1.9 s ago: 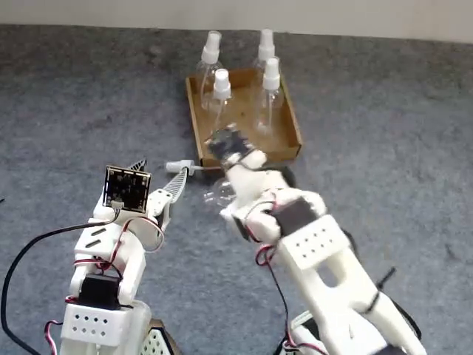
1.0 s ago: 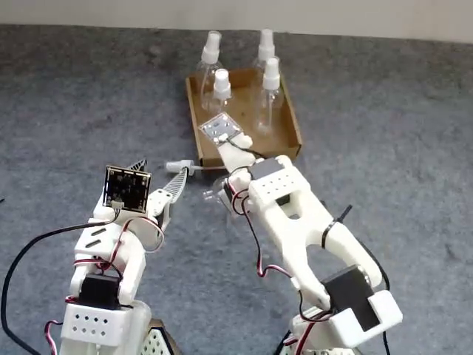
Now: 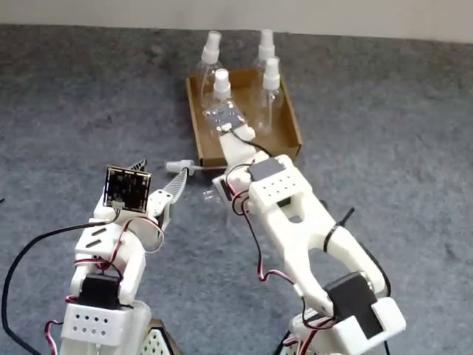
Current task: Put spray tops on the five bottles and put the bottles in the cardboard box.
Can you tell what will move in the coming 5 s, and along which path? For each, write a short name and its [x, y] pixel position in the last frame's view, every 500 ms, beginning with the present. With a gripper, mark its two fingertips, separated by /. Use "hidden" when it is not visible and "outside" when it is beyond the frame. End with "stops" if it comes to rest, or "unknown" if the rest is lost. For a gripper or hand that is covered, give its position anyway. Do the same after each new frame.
clear plastic bottle: [239, 192] [239, 192] [239, 192] [234, 199] [230, 201] [227, 194] [226, 189] [226, 189] [225, 194] [222, 202] [220, 209]
white spray top with tube: [198, 168] [198, 168] [198, 168] [198, 171] [198, 171] [198, 169] [197, 169] [197, 169] [201, 172] [208, 179] [214, 185]
left gripper: [146, 159]/[186, 168] [152, 161]/[192, 172] [154, 162]/[194, 173] [154, 162]/[194, 173] [154, 162]/[194, 173] [154, 162]/[194, 173] [154, 162]/[194, 173] [154, 162]/[194, 173] [156, 163]/[196, 175] [159, 164]/[200, 179] [163, 165]/[203, 183]
right gripper: [229, 204]/[250, 177] [228, 204]/[249, 177] [228, 205]/[248, 179] [227, 213]/[247, 185] [229, 219]/[249, 192] [229, 213]/[250, 185] [227, 209]/[247, 177] [225, 211]/[244, 177] [229, 219]/[247, 185] [235, 233]/[252, 197] [240, 246]/[257, 209]

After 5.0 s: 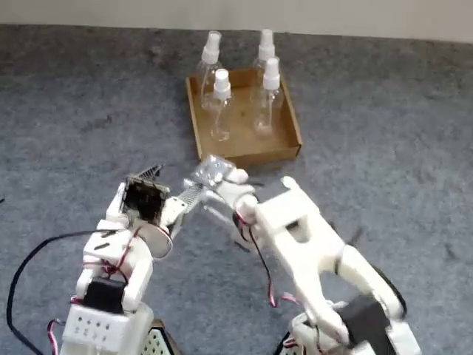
clear plastic bottle: [220, 209] [245, 218] [271, 227] [282, 231] [285, 230] stops
white spray top with tube: [214, 185] [239, 197] [264, 208] [273, 212] [271, 210] [271, 209] [272, 209] [273, 209] [263, 206] [257, 205] [256, 205]
left gripper: [163, 165]/[203, 183] [190, 177]/[225, 199] [218, 190]/[246, 215] [232, 194]/[253, 220] [236, 193]/[251, 217] [239, 193]/[251, 214] [241, 194]/[255, 209] [248, 192]/[258, 211] [243, 194]/[256, 216] [216, 191]/[230, 205] [222, 189]/[243, 200]
right gripper: [240, 246]/[257, 209] [265, 255]/[285, 220] [289, 264]/[313, 232] [303, 268]/[327, 239] [308, 269]/[333, 242] [321, 266]/[347, 245] [346, 256]/[375, 247] [351, 254]/[381, 248] stops

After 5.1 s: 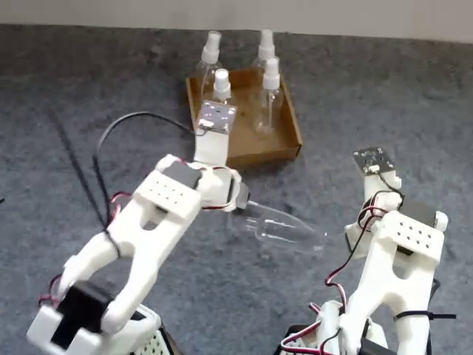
white spray top with tube: [256, 205] [256, 205] [253, 204] [237, 203] [221, 202] [155, 207] [133, 214] [154, 193] [162, 207] [162, 215] [156, 225]
left gripper: [225, 189]/[248, 199] [223, 197]/[250, 196] [225, 199]/[262, 191] [209, 199]/[236, 195] [193, 200]/[210, 200] [130, 200]/[152, 200] [120, 195]/[141, 205] [135, 179]/[158, 184] [124, 182]/[151, 184] [127, 207]/[161, 203] [132, 219]/[163, 218]
right gripper: [350, 254]/[381, 248] [348, 253]/[378, 246] [348, 253]/[378, 246] [348, 253]/[378, 246] [348, 253]/[378, 246] [348, 253]/[378, 246] [348, 253]/[378, 246] [348, 253]/[378, 246] [348, 253]/[378, 246] [348, 253]/[378, 246] [328, 251]/[358, 239]

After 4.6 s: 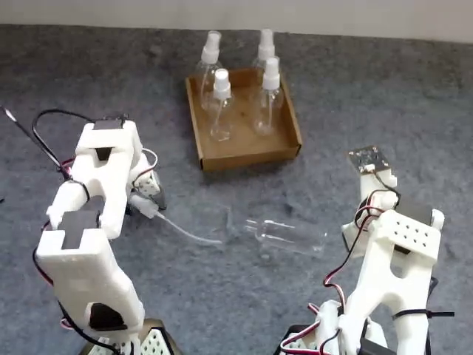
clear plastic bottle: [287, 235] [287, 235] [287, 235] [287, 235] [286, 236] [282, 243] [268, 216] [264, 233] [264, 233] [261, 229] [241, 218]
white spray top with tube: [162, 216] [154, 227] [147, 238] [139, 248] [139, 247] [139, 247] [142, 238] [140, 232] [143, 231] [136, 193] [132, 164]
left gripper: [129, 213]/[164, 208] [133, 220]/[162, 220] [136, 227]/[161, 232] [140, 234]/[159, 245] [141, 232]/[160, 243] [141, 232]/[160, 243] [143, 221]/[162, 226] [143, 212]/[163, 215] [146, 212]/[166, 216] [133, 160]/[153, 164] [112, 124]/[137, 125]
right gripper: [348, 253]/[378, 246] [323, 250]/[353, 238] [297, 247]/[327, 229] [272, 244]/[302, 220] [264, 248]/[296, 223] [260, 252]/[289, 228] [246, 217]/[275, 195] [245, 239]/[274, 217] [245, 239]/[274, 217] [240, 233]/[270, 211] [210, 214]/[240, 193]

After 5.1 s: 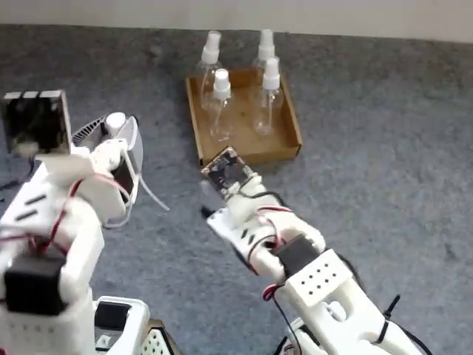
clear plastic bottle: [236, 215] [229, 224] [228, 226] [228, 226] [231, 225] [234, 225] [237, 224] [235, 222] [231, 222] [221, 227] [219, 227]
white spray top with tube: [132, 159] [124, 163] [136, 168] [153, 174] [154, 175] [152, 174] [150, 173] [147, 174] [143, 175] [138, 179] [152, 181]
left gripper: [107, 118]/[134, 118] [91, 143]/[119, 139] [105, 150]/[132, 147] [127, 152]/[152, 151] [128, 152]/[153, 151] [125, 152]/[150, 151] [122, 152]/[147, 150] [119, 153]/[144, 151] [114, 154]/[140, 151] [110, 156]/[135, 154] [125, 157]/[149, 157]
right gripper: [202, 209]/[232, 189] [191, 219]/[221, 197] [189, 221]/[219, 199] [189, 221]/[219, 199] [193, 220]/[222, 198] [198, 220]/[226, 197] [201, 219]/[229, 196] [199, 217]/[227, 195] [195, 217]/[223, 195] [184, 223]/[212, 200] [183, 223]/[209, 200]

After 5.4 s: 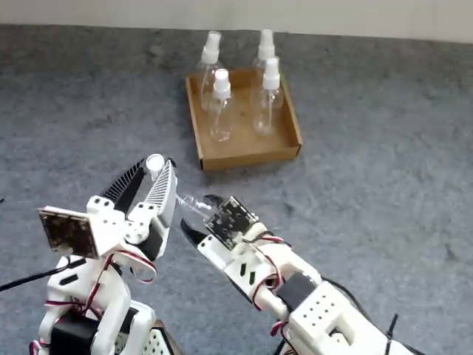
clear plastic bottle: [217, 226] [225, 225] [238, 216] [239, 215] [240, 214] [241, 213] [241, 212] [252, 188] [227, 152] [219, 166] [230, 181]
white spray top with tube: [170, 185] [203, 193] [222, 189] [224, 186] [227, 184] [229, 182] [230, 181] [248, 151] [224, 108] [215, 124] [228, 140]
left gripper: [146, 158]/[170, 159] [184, 166]/[207, 171] [201, 165]/[226, 171] [188, 158]/[220, 166] [175, 151]/[214, 161] [166, 144]/[210, 157] [175, 141]/[214, 155] [166, 163]/[206, 177] [183, 189]/[220, 210] [178, 182]/[226, 214] [184, 177]/[226, 210]
right gripper: [183, 220]/[205, 197] [194, 224]/[214, 193] [212, 213]/[233, 185] [212, 206]/[235, 183] [212, 200]/[238, 181] [211, 195]/[240, 179] [212, 194]/[241, 178] [230, 176]/[272, 163] [205, 138]/[246, 126] [195, 148]/[236, 141] [203, 161]/[246, 154]

